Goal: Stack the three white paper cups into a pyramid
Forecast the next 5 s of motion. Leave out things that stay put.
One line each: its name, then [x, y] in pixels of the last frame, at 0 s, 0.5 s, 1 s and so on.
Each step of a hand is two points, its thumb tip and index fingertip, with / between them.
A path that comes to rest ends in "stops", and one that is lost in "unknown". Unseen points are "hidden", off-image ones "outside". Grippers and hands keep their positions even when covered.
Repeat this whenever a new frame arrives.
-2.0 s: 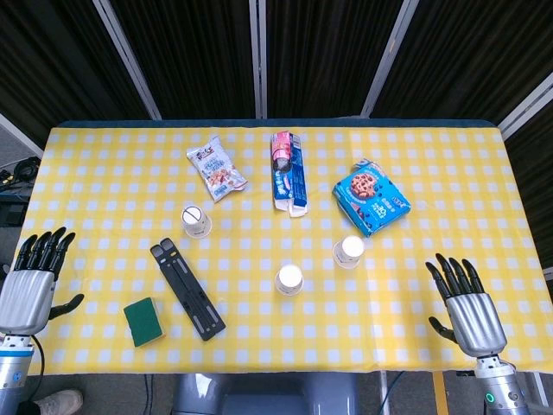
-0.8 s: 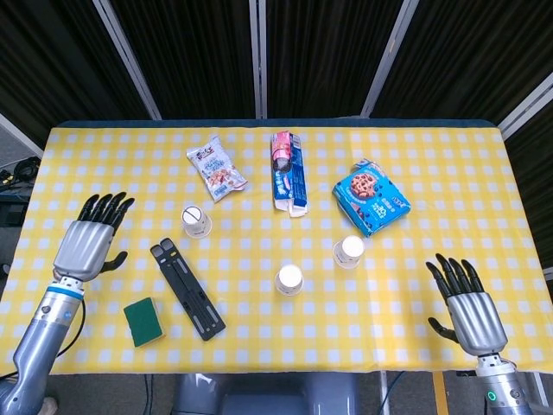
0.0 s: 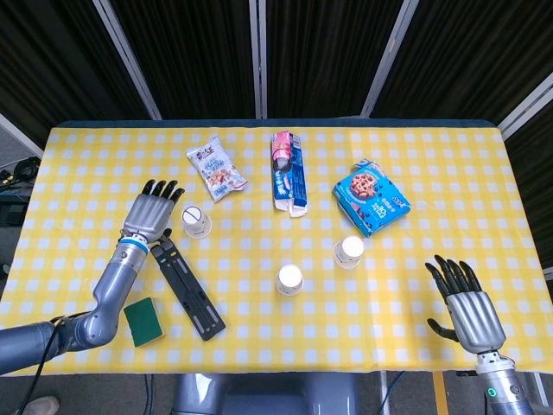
white paper cup with black line: [196, 222] [196, 222] [196, 222] [199, 227] [222, 247] [241, 276] [254, 283] [263, 282] stops
left robot hand: [170, 230]/[184, 190] [178, 228]/[192, 192] [184, 229]/[195, 199] [187, 233]/[198, 205] [207, 254]/[222, 227] [226, 284]/[246, 256] [240, 290]/[259, 263] [249, 289]/[267, 263] [244, 287]/[268, 247] [206, 287]/[223, 242] [124, 294]/[125, 239]
right robot hand: [428, 320]/[425, 264] [430, 317]/[429, 261] [428, 320]/[424, 264] [425, 322]/[422, 266] [425, 324]/[421, 268] [425, 325]/[421, 268] [426, 324]/[423, 268] [427, 324]/[423, 268] [427, 324]/[424, 268] [423, 321]/[420, 265] [412, 315]/[408, 259]

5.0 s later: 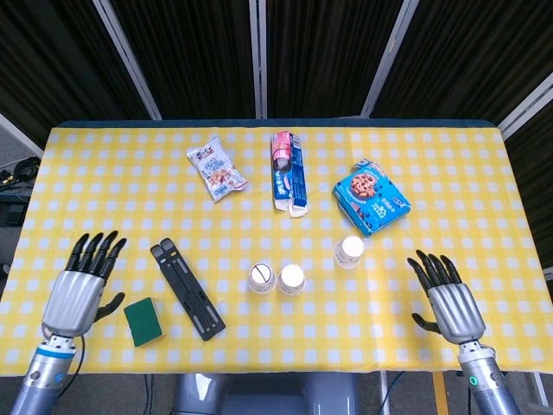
white paper cup: [348, 252] [348, 252] [348, 252] [348, 252] [337, 251] [302, 250] [273, 260] [267, 274] [268, 274] [275, 275] [276, 274]
left robot hand: [124, 294]/[125, 239] [95, 303]/[93, 248] [97, 304]/[96, 249] [98, 306]/[98, 250] [100, 306]/[100, 251] stops
right robot hand: [412, 315]/[408, 259] [361, 293]/[347, 243] [347, 265]/[336, 229] [356, 262]/[347, 233] [347, 259]/[338, 232] [312, 260]/[301, 231] [283, 269]/[270, 242] [276, 284]/[261, 256] [278, 284]/[262, 255] [283, 286]/[268, 255] [286, 287]/[264, 248]

